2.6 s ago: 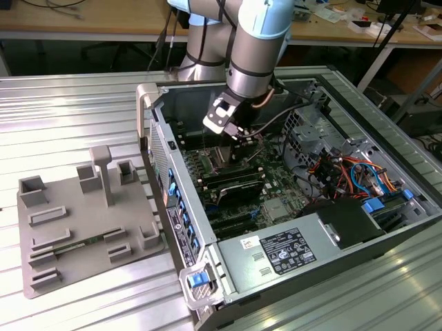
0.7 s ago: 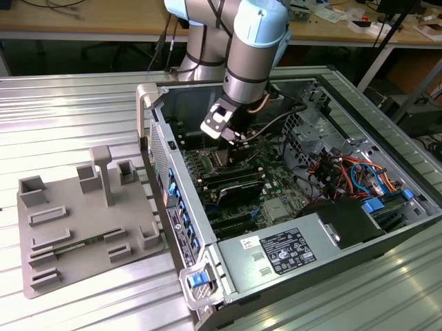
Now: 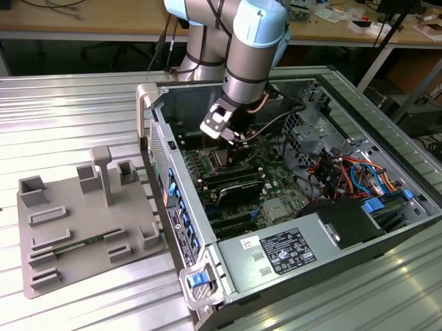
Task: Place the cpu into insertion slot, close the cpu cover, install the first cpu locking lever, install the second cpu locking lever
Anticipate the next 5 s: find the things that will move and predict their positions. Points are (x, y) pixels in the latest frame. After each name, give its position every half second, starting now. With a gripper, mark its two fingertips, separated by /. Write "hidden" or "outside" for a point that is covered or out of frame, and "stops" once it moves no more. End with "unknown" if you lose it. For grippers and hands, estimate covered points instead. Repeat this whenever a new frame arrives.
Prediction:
gripper: (229, 165)/(222, 151) (229, 165)/(222, 151) (230, 166)/(222, 150) (230, 165)/(222, 149) (232, 160)/(223, 144) (229, 156)/(223, 146) (226, 155)/(225, 153) (225, 156)/(225, 156) (226, 152)/(226, 152) (228, 148)/(228, 148) (228, 148)/(228, 147)

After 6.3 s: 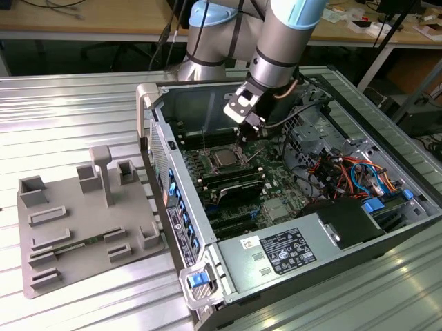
metal CPU cover frame: (250, 146) (250, 146) (250, 146) (250, 146) (250, 146) (250, 146) (249, 146) (245, 146) (242, 146) (228, 153) (225, 157)
gripper: (240, 145)/(240, 145) (246, 139)/(246, 139) (252, 135)/(252, 135) (258, 132)/(258, 132) (263, 131)/(263, 131) (267, 133)/(267, 133) (265, 136)/(265, 136) (255, 138)/(255, 138) (253, 140)/(253, 139) (244, 141)/(244, 141) (238, 145)/(238, 144)

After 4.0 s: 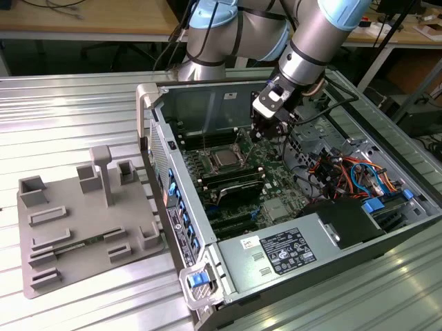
metal CPU cover frame: (242, 146) (228, 153) (225, 157) stops
gripper: (253, 140)/(253, 139) (244, 141)/(244, 141) (238, 145)/(238, 144) (230, 149)/(230, 149) (221, 154)/(221, 153) (219, 157)/(219, 157) (219, 159)/(219, 158) (219, 159)/(219, 158) (224, 155)/(224, 155) (228, 150)/(228, 150) (230, 145)/(230, 145)

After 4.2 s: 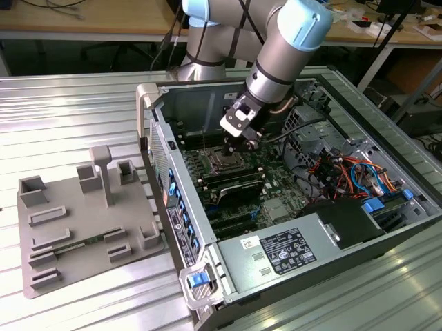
gripper: (226, 154)/(226, 154) (229, 147)/(229, 147) (231, 145)/(231, 145) stops

